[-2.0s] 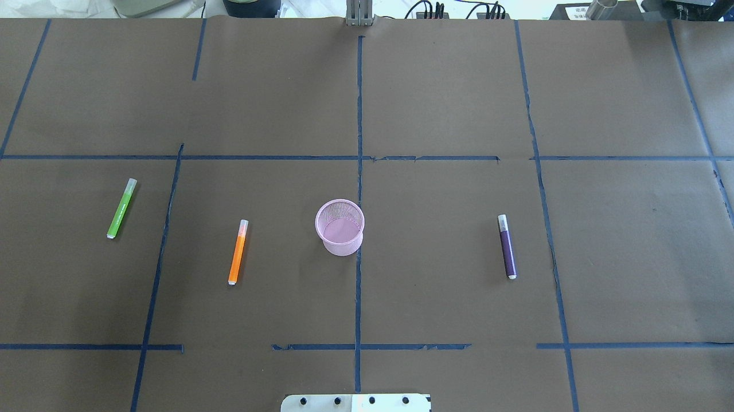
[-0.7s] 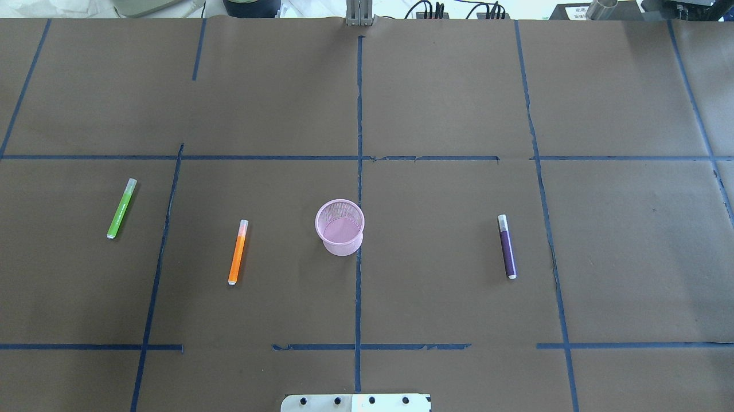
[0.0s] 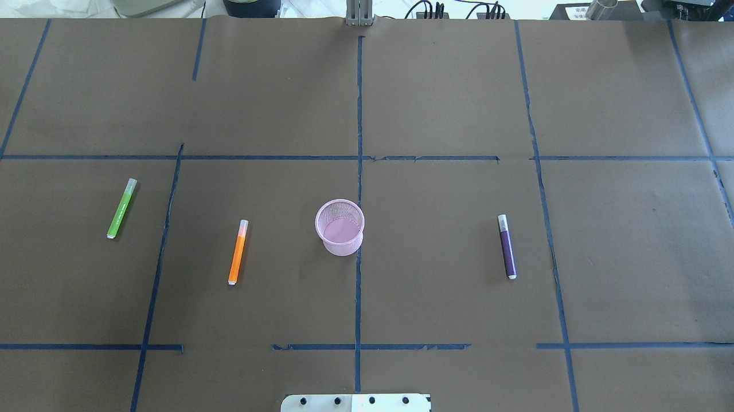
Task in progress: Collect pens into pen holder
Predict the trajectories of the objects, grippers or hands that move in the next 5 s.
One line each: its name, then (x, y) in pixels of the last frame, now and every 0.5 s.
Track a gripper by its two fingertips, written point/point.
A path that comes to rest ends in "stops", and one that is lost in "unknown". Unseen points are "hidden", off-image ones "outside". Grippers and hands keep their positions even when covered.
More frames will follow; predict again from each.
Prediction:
green pen: (122, 208) (122, 208) (122, 208) (122, 208) (122, 208) (122, 208) (125, 206) (136, 198) (179, 186) (274, 187) (332, 189)
robot's left gripper: outside outside/(24, 200) (58, 187)/(95, 196) (99, 196)/(137, 202) (106, 197)/(143, 203) (109, 199)/(140, 205) (116, 203)/(133, 206) (128, 199)/(135, 201) (180, 178)/(186, 180) (276, 178)/(283, 182) (338, 179)/(347, 183)

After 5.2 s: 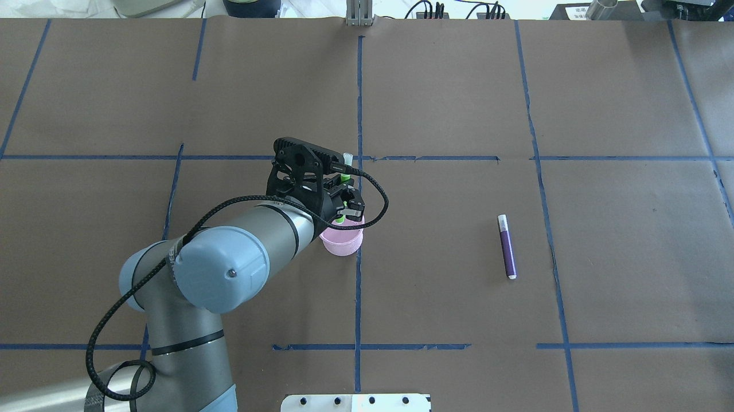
green pen: (344, 189) (345, 197) (338, 220) stops
robot's left gripper: (341, 185)/(350, 188) (335, 189)/(360, 197) (326, 193)/(370, 209) (258, 195)/(298, 209) (167, 189)/(204, 197) (155, 189)/(192, 198) stops
robot's right gripper: outside outside outside outside outside outside outside outside outside outside (726, 186)/(733, 184)

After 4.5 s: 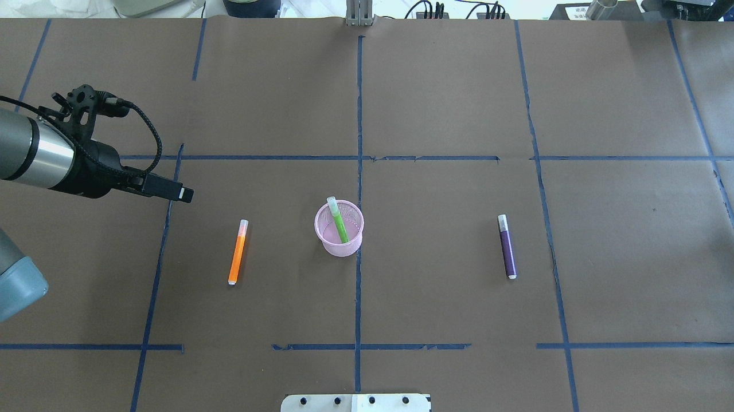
yellow pen: hidden hidden (657, 186) (566, 184) (475, 175) (381, 184) (359, 189) (351, 197) (346, 219) stops
robot's left gripper: (153, 188)/(191, 197) (154, 188)/(191, 197) (155, 188)/(192, 197) (157, 188)/(194, 197) (159, 188)/(196, 198) (159, 189)/(196, 198) (158, 186)/(195, 195) (158, 186)/(196, 194) (172, 185)/(209, 193) (223, 204)/(260, 210) (219, 223)/(258, 230)
robot's right gripper: outside (721, 185)/(728, 182) (655, 183)/(661, 180) (547, 180)/(553, 177) (469, 170)/(476, 169) (379, 179)/(388, 179) (358, 180)/(367, 180) (347, 189)/(357, 189) (336, 195)/(365, 193) (347, 201)/(393, 191) (384, 191)/(429, 180)

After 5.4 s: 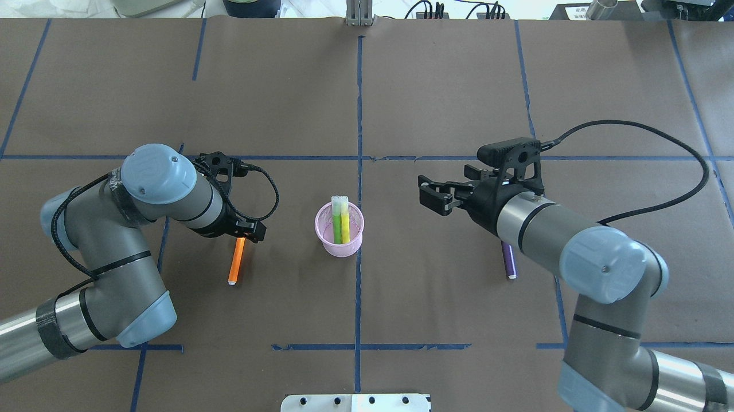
orange pen: (237, 252) (237, 252) (237, 252) (246, 245) (280, 223) (315, 200) (324, 202) (334, 208) (342, 222) stops
robot's left gripper: (217, 232)/(255, 239) (226, 237)/(249, 241) (229, 242)/(247, 245) (237, 242)/(244, 244) (269, 214)/(277, 216) (310, 186)/(318, 187) (330, 188)/(338, 189) (325, 193)/(333, 194) (318, 188)/(345, 191) (270, 185)/(308, 193) (184, 176)/(226, 191)
robot's right gripper: (419, 181)/(462, 171) (466, 174)/(506, 165) (507, 167)/(545, 161) (513, 167)/(550, 162) (534, 167)/(571, 164) (548, 163)/(587, 164) (548, 161)/(587, 163) (549, 161)/(588, 163) (551, 164)/(590, 166) (553, 175)/(592, 178) (531, 209)/(571, 210)

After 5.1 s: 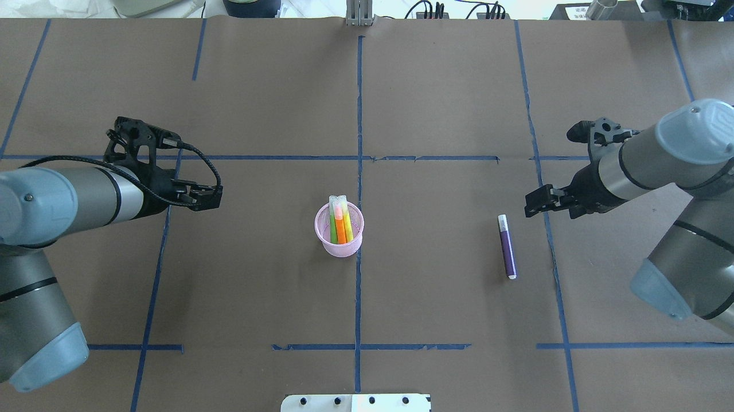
purple pen: (507, 246) (507, 246) (507, 246) (507, 246) (507, 246) (499, 233) (446, 214) (396, 209) (365, 211) (357, 216) (352, 221)
robot's left gripper: (178, 176)/(221, 191) (156, 180)/(200, 195) stops
robot's right gripper: (528, 213)/(569, 214) (500, 244)/(540, 241) (486, 247)/(523, 244) (491, 246)/(524, 243) (496, 245)/(519, 243) (499, 234)/(507, 233) (444, 212)/(453, 212) (385, 209)/(394, 210) (365, 204)/(374, 206) (356, 205)/(365, 207) (351, 202)/(369, 205)

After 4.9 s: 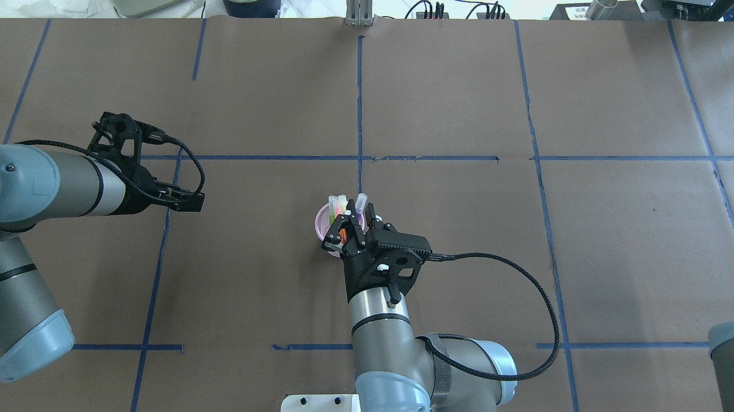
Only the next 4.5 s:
robot's left gripper: (157, 184)/(200, 198) (157, 185)/(200, 199) (154, 186)/(197, 201) (124, 193)/(165, 213) (54, 175)/(95, 198) outside outside outside outside outside
robot's right gripper: (354, 204)/(366, 206) (338, 200)/(383, 208) (356, 198)/(406, 202) (420, 198)/(467, 196) (522, 188)/(567, 180) (660, 175)/(702, 163) outside outside stops

